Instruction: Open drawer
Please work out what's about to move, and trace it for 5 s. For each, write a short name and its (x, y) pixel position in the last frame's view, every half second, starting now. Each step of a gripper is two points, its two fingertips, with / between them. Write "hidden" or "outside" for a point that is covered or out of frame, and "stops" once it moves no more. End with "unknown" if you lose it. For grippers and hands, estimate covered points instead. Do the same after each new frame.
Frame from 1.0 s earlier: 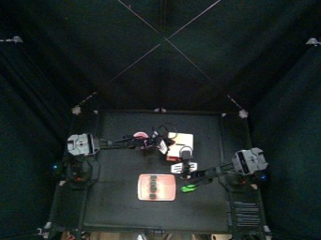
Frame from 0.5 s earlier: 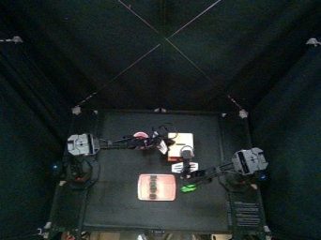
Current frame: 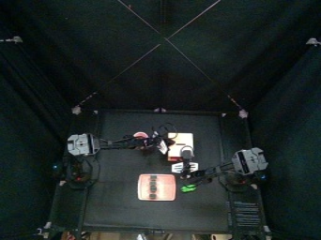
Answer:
wooden drawer with red front: (180, 151) (180, 152) (180, 153) (180, 155) (180, 156) (180, 159) (181, 160) (181, 161) (181, 163) (181, 165) (181, 166)
right gripper: (180, 161)/(183, 161) (180, 163)/(183, 163) (180, 164)/(183, 164) (181, 166)/(184, 166) (181, 167)/(184, 167) (182, 170)/(185, 170) (182, 171)/(185, 171) (182, 172)/(185, 172) (182, 173)/(185, 173) (182, 176)/(185, 176) (182, 176)/(185, 176)

